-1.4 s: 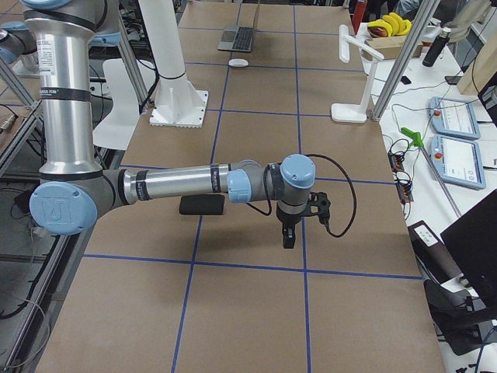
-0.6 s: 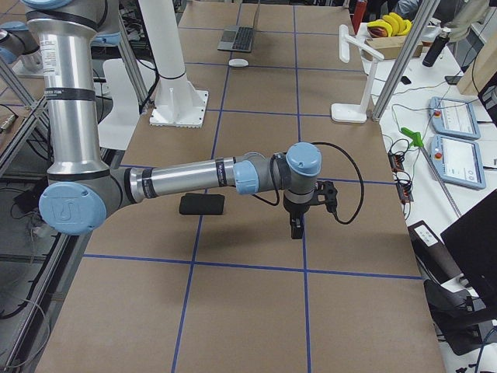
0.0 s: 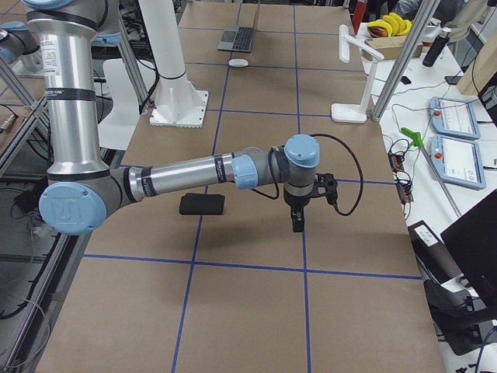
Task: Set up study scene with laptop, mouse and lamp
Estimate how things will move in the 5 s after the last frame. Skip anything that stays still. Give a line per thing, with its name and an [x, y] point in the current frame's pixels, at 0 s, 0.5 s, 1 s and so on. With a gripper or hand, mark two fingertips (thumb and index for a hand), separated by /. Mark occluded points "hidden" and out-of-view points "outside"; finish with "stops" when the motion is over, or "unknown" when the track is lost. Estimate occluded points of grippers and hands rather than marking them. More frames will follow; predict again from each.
robot's left gripper: outside outside outside [271, 0]/[258, 2] [269, 4]/[256, 5] [267, 5]/[255, 6] [265, 5]/[252, 6] [262, 7]/[249, 8] [259, 9]/[249, 9] [259, 10]/[250, 10] [259, 11]/[253, 11]

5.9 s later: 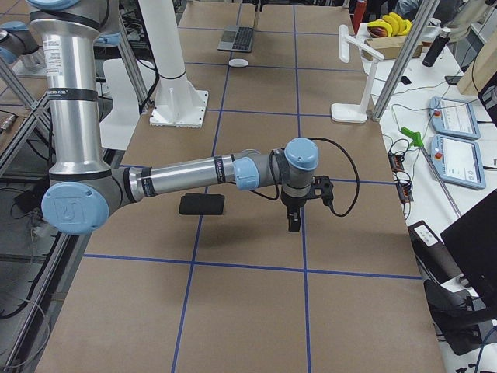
grey laptop: [241, 35] [242, 35] [243, 35] [244, 35] [245, 35] [246, 34] [247, 34] [248, 33] [252, 30] [258, 25] [262, 21]
robot's left gripper: [260, 11]/[255, 11] [259, 11]/[257, 11] [258, 11]/[257, 11] [258, 11]/[257, 11] [258, 10]/[257, 10] [257, 8]/[256, 9] [257, 8]/[256, 8] [258, 7]/[257, 7] outside outside outside

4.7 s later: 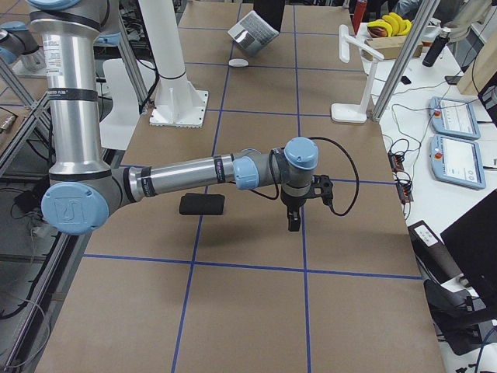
grey laptop: [259, 23] [264, 19] [268, 18] [273, 22] [277, 26] [281, 32] [284, 40] [288, 48] [286, 57] [281, 65] [277, 71]
robot's left gripper: outside outside outside outside outside outside [293, 4]/[292, 4] [301, 10]/[301, 10] [298, 19]/[297, 20] [293, 32]/[292, 32] [292, 36]/[291, 36]
robot's right gripper: [289, 205]/[292, 229] [289, 205]/[292, 229] [289, 205]/[292, 229] [289, 205]/[292, 229] [289, 205]/[292, 229] [289, 205]/[292, 229] [288, 206]/[291, 229] [286, 208]/[289, 232] [284, 211]/[286, 235] [283, 214]/[284, 238] [283, 217]/[283, 241]

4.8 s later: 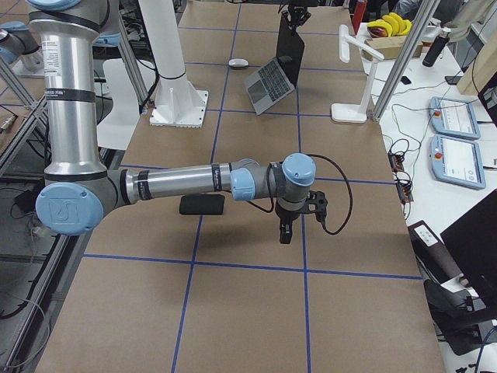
grey laptop: [278, 70] [276, 73] [275, 76] [273, 79] [270, 81] [267, 84] [268, 85] [270, 85] [272, 86] [275, 87] [278, 88]
robot's left gripper: [292, 35]/[291, 35] [292, 37]/[291, 37] [291, 36]/[290, 36] [288, 38]/[287, 38] [284, 43]/[283, 43] [283, 47]/[282, 47] [283, 47]/[282, 47] [286, 48]/[285, 48] [288, 49]/[287, 49] [291, 49]/[290, 49] [294, 49]/[293, 49]

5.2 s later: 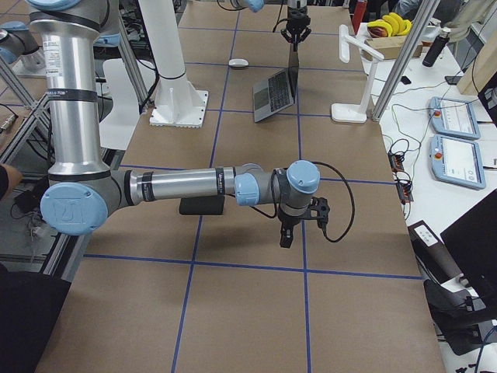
grey laptop: [280, 89] [281, 89] [282, 89] [284, 90] [285, 91] [286, 92] [287, 93] [287, 93] [288, 96] stops
green-handled reacher stick: hidden hidden hidden [52, 180] [55, 207] [59, 227] [64, 243] [75, 219] [44, 155] [53, 166] [76, 200]
hand on the right: outside outside outside [47, 118]/[43, 123] outside outside outside [112, 117]/[106, 120] [117, 114]/[112, 118] [121, 115]/[115, 118] [123, 117]/[117, 121]
robot's left gripper: [296, 50]/[294, 50] [297, 52]/[296, 52] [299, 54]/[298, 54] [301, 54]/[300, 54] [302, 57]/[301, 57] [303, 59]/[302, 59] [304, 62]/[303, 62] [304, 62]/[303, 63] [304, 63]/[301, 63] [305, 64]/[298, 65] [305, 62]/[297, 64]

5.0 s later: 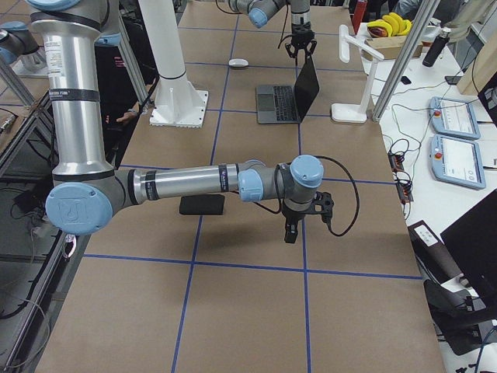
green-handled reacher stick: [76, 200] [80, 197] [84, 194] hidden hidden [90, 165] [82, 184] [85, 190] [88, 191] stops
hand on the left: outside outside outside outside outside outside [82, 141]/[76, 145] [85, 135]/[81, 139] [87, 132]/[84, 136] [85, 138]/[81, 141] [83, 143]/[79, 146]
hand on the right: [123, 117]/[116, 120] [123, 118]/[117, 122] [124, 119]/[118, 123] [122, 120]/[115, 124] [116, 110]/[114, 116] [116, 107]/[115, 114] [123, 115]/[118, 120] [124, 119]/[118, 123] [123, 120]/[117, 124] [122, 118]/[116, 122] [120, 116]/[115, 121]
robot's left gripper: [305, 63]/[297, 64] [301, 56]/[291, 58] [299, 35]/[282, 40] [302, 12]/[287, 18] [297, 2]/[286, 8] [295, 2]/[284, 8] [296, 4]/[285, 9] [297, 7]/[286, 13] [291, 4]/[283, 10] [284, 5]/[279, 10] [283, 5]/[279, 10]
robot's right gripper: [288, 215]/[288, 239] [290, 205]/[291, 229] [291, 181]/[295, 205] [280, 162]/[288, 183] [250, 164]/[263, 182] [229, 175]/[239, 194] [228, 176]/[233, 198] [222, 182]/[224, 204] [217, 186]/[219, 208] [211, 188]/[212, 209] [204, 188]/[207, 207]

